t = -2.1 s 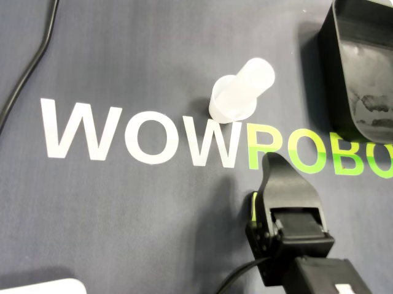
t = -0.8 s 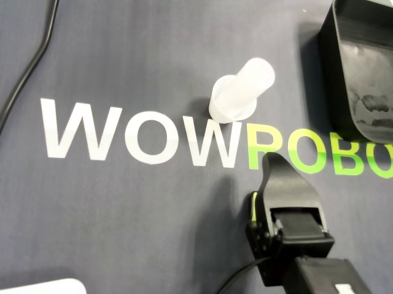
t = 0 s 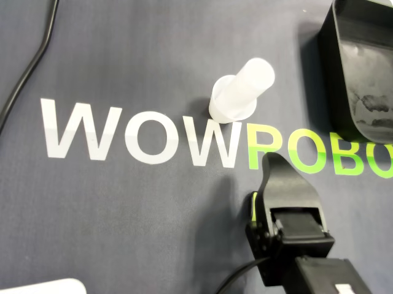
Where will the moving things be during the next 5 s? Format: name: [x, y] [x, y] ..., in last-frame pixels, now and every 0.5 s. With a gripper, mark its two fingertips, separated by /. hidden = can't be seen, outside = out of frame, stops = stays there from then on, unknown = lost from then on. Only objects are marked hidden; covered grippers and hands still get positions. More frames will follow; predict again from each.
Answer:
gripper: [251, 171]/[247, 193] [251, 171]/[247, 193] [251, 171]/[247, 194] [251, 171]/[247, 193] [251, 171]/[247, 194] [258, 155]/[253, 178] [277, 112]/[274, 137] [271, 91]/[298, 101] [253, 83]/[285, 87] [227, 81]/[257, 83] [219, 78]/[246, 80]

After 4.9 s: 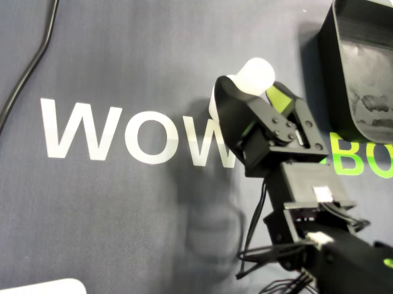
small translucent plastic cup: [233, 99] [233, 99] [233, 99] [233, 99] [233, 99] [233, 99] [230, 107] stops
gripper: [221, 83]/[249, 85] [213, 68]/[239, 69] [213, 70]/[236, 70] [213, 67]/[236, 67] [215, 77]/[234, 77] [222, 77]/[233, 78] [220, 78]/[224, 78] [226, 70]/[231, 70] outside outside outside

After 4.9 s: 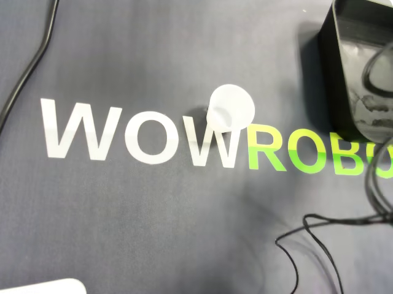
translucent white plastic tube: hidden hidden hidden hidden hidden hidden [308, 28] [273, 51] [245, 69] stops
small translucent plastic cup: [230, 108] [230, 108] [230, 108] [230, 108] [230, 108] [230, 108] [230, 108] [230, 108] [231, 107] [233, 103] [236, 98]
gripper: outside outside outside outside outside outside outside [225, 46]/[230, 45] [214, 58]/[219, 57] [208, 65]/[212, 64] [221, 52]/[226, 52]

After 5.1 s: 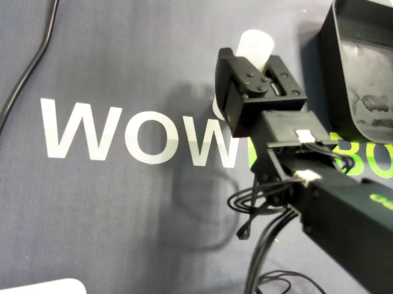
translucent white plastic tube: [246, 68] [246, 73] [245, 77] [247, 79] [248, 81] [250, 85] stops
gripper: [222, 52]/[227, 52] [216, 56]/[227, 55] [212, 49]/[233, 47] [224, 42]/[250, 40] [239, 57]/[265, 55] outside [323, 30]/[311, 63] [259, 155]/[256, 176] [251, 169]/[248, 189] stops

